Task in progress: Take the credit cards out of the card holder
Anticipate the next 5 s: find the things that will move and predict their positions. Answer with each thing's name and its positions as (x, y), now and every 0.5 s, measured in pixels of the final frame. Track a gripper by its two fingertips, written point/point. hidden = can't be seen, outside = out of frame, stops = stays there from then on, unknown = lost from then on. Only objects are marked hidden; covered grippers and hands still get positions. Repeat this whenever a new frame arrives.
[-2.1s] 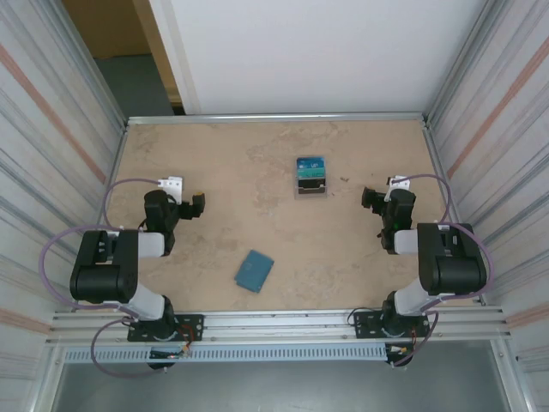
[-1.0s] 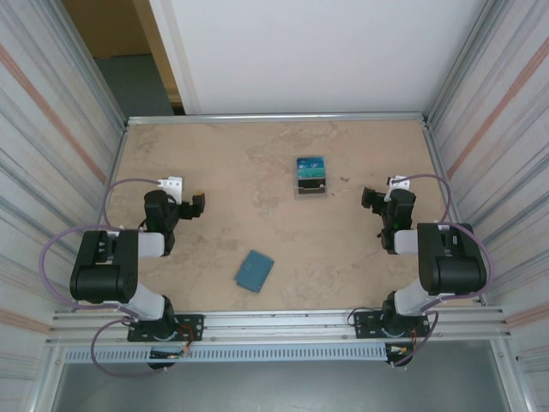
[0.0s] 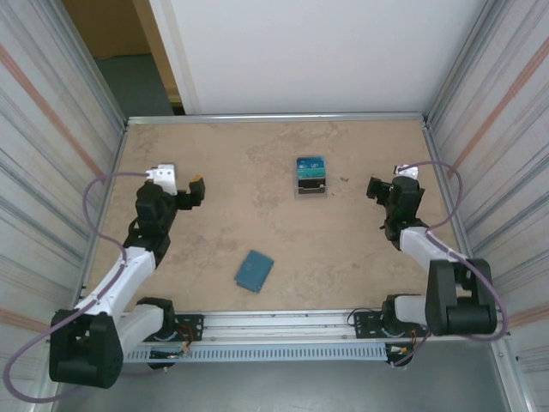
teal card holder wallet: (254, 270) (254, 270) (254, 270) (254, 270) (254, 270) (254, 267) (260, 245) (267, 229) (272, 226) (280, 221) (288, 216)
robot's left gripper: (166, 177)/(197, 176) (218, 203)/(247, 210) (240, 239)/(266, 250) (239, 266)/(265, 278) (242, 268)/(268, 282) (244, 266)/(263, 275) (248, 248)/(267, 256) (259, 233)/(277, 241) (264, 228)/(281, 238) (258, 215)/(282, 235) (278, 219)/(295, 240)
robot's right gripper: (379, 178)/(409, 185) (383, 183)/(415, 194) (382, 192)/(414, 205) (376, 193)/(408, 205) (375, 192)/(407, 204) (365, 199)/(394, 212) (322, 215)/(347, 227) (281, 219)/(301, 224) (271, 217)/(282, 219) (291, 210)/(294, 211) (304, 199)/(307, 201)

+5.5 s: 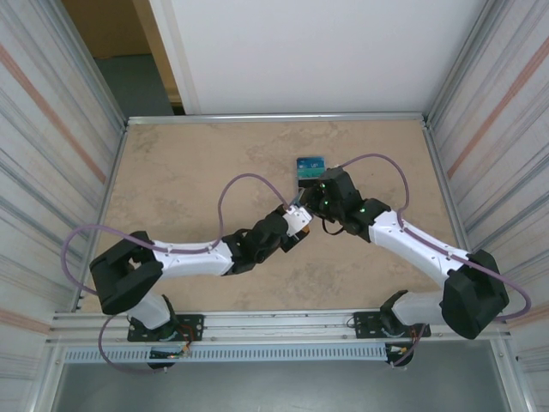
teal card holder wallet: (296, 211) (295, 208) (286, 204) (273, 196) (279, 204) (285, 212) (286, 212) stops
robot's left gripper: (293, 209)/(306, 223) (298, 212)/(302, 215) (285, 207)/(288, 210) (266, 200)/(268, 202) (271, 209)/(272, 211) (275, 215)/(275, 217) (276, 214)/(276, 216) (276, 212)/(276, 214) (279, 206)/(282, 218) (283, 215)/(288, 227) (285, 218)/(286, 221)
robot's right gripper: (303, 197)/(306, 199) (306, 195)/(309, 197) (297, 185)/(319, 198) (306, 182)/(325, 187) (292, 194)/(304, 188) (285, 200)/(292, 189) (282, 201)/(288, 189) (285, 197)/(287, 193) stops

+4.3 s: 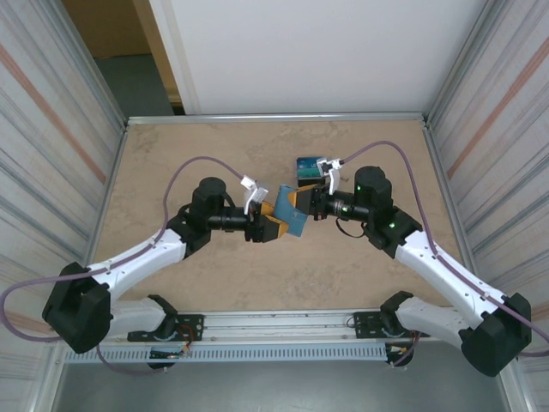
teal card holder wallet: (292, 210) (290, 213) (288, 210) (280, 203) (272, 195) (266, 191) (265, 191) (266, 191) (266, 192) (264, 192) (261, 188)
robot's left gripper: (283, 215)/(288, 226) (284, 216)/(288, 224) (284, 217)/(286, 220) (268, 204)/(271, 206) (263, 200)/(266, 201) stops
robot's right gripper: (289, 194)/(291, 193) (287, 196)/(289, 195) (284, 196)/(295, 191) (282, 191)/(297, 189) (274, 188)/(287, 188) (267, 191)/(278, 191) (264, 191)/(275, 191) (268, 192)/(276, 192) (270, 192)/(275, 192) (273, 191)/(277, 191) (280, 188)/(290, 188)

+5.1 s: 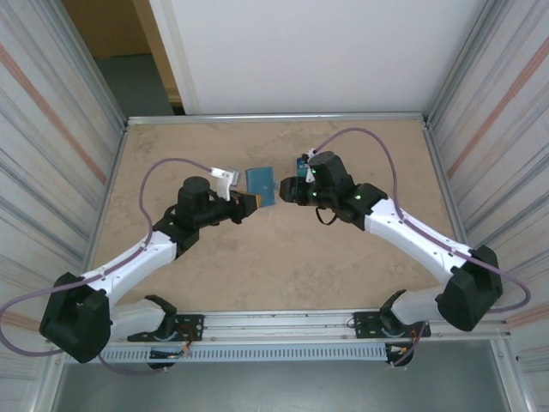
teal card holder wallet: (261, 187) (260, 189) (263, 192) (264, 190) (265, 189) (266, 191) (266, 192) (267, 191) (267, 197) (270, 194) (270, 193)
robot's left gripper: (258, 196)/(261, 197) (257, 198)/(260, 199) (260, 202)/(262, 203) (262, 204)/(264, 205) (263, 198)/(264, 200) (263, 199)/(263, 201) (264, 202)/(264, 204) (265, 202)/(266, 204) (268, 199)/(273, 211) (271, 196)/(284, 210) (268, 195)/(285, 207)
robot's right gripper: (282, 186)/(296, 187) (277, 193)/(299, 188) (268, 195)/(285, 190) (278, 193)/(286, 190) (283, 193)/(288, 190) (281, 194)/(286, 190) (279, 196)/(284, 192) (280, 196)/(280, 196) (281, 200)/(282, 200) (284, 196)/(285, 196) (287, 195)/(288, 195)

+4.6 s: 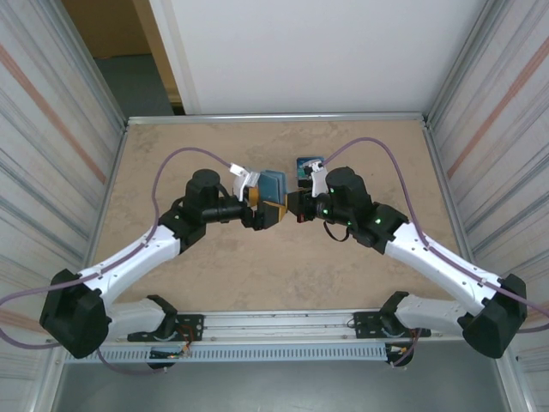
teal card holder wallet: (271, 194) (270, 193) (270, 193) (276, 194) (289, 194) (295, 189) (298, 181) (285, 183) (271, 181) (274, 180) (277, 179)
robot's left gripper: (271, 196)/(285, 209) (269, 197)/(283, 206) (273, 200)/(276, 202) (273, 205)/(275, 206) (274, 204)/(277, 206) (261, 202)/(272, 205) (248, 194)/(259, 193) (258, 191)/(264, 189) (264, 189)/(269, 189) stops
robot's right gripper: (285, 196)/(286, 196) (286, 194)/(287, 194) (288, 193)/(289, 192) (281, 195)/(295, 192) (298, 198)/(301, 198) (297, 193)/(299, 193) (300, 182)/(301, 182) (288, 182)/(289, 182) (274, 181)/(275, 181) (279, 176)/(281, 176) (286, 179)/(288, 180)

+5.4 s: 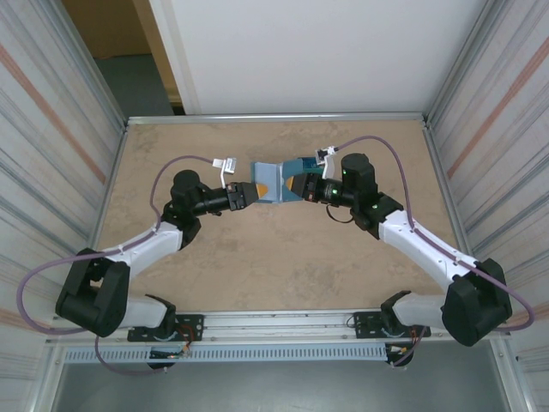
robot's right gripper: (287, 181)/(288, 182) (287, 184)/(288, 184) (275, 190)/(286, 191) (278, 191)/(282, 191) (279, 190)/(282, 190) (279, 188)/(286, 188) (273, 193)/(286, 192) (278, 191)/(285, 191) (276, 193)/(284, 191) (272, 195)/(287, 192) (285, 186)/(302, 185)

